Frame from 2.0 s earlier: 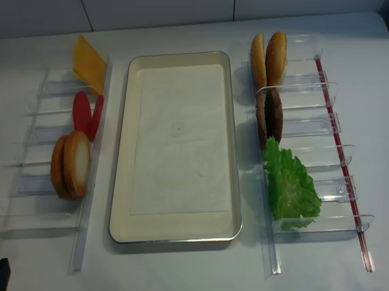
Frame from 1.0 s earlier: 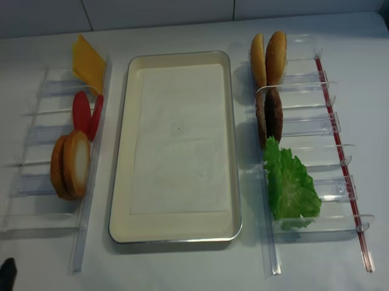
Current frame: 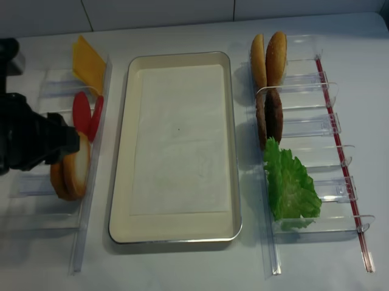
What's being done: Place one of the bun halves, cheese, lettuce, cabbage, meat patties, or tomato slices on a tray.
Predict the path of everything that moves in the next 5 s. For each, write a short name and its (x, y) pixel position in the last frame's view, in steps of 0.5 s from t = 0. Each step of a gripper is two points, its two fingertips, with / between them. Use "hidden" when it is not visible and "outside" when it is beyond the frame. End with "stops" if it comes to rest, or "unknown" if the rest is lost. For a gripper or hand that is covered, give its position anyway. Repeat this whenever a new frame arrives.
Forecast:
toasted bottom bun half: (77, 165) (77, 165) (78, 165) (78, 164) (78, 165) (81, 165) (80, 165) (79, 164) (79, 156) (95, 124) (144, 109)
black robot gripper: (79, 142)/(58, 158) (86, 148)/(62, 158) (87, 147)/(64, 156) (89, 146)/(65, 155) (88, 148)/(66, 156) (91, 151)/(69, 158) (88, 156)/(69, 160) (83, 155)/(70, 159) (81, 146)/(68, 150) (93, 111)/(81, 115) (139, 97)/(128, 102)

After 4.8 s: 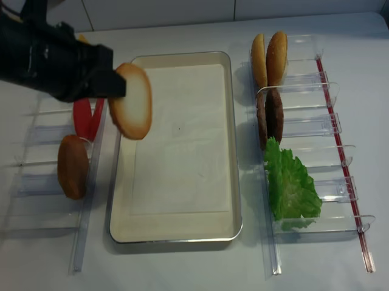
toasted bottom bun half: (130, 101) (173, 125) (183, 157) (184, 166) (180, 172) (179, 175) stops
black robot gripper: (125, 89)/(114, 94) (167, 114)/(156, 120) (178, 145)/(168, 151) (178, 156)/(167, 163) (179, 165)/(165, 171) (169, 164)/(157, 166) (112, 119)/(105, 123) (74, 87)/(60, 92) (29, 167)/(23, 174) (8, 235)/(6, 242) (25, 268)/(21, 270)

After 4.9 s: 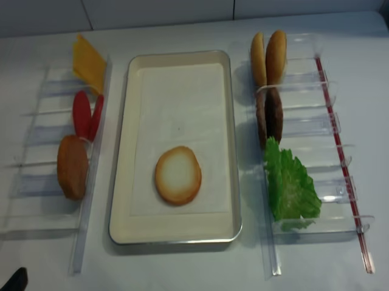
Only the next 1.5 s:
black robot gripper: (26, 268)/(21, 270) (25, 266)/(21, 269) (9, 260)/(6, 262) (5, 258)/(2, 260)

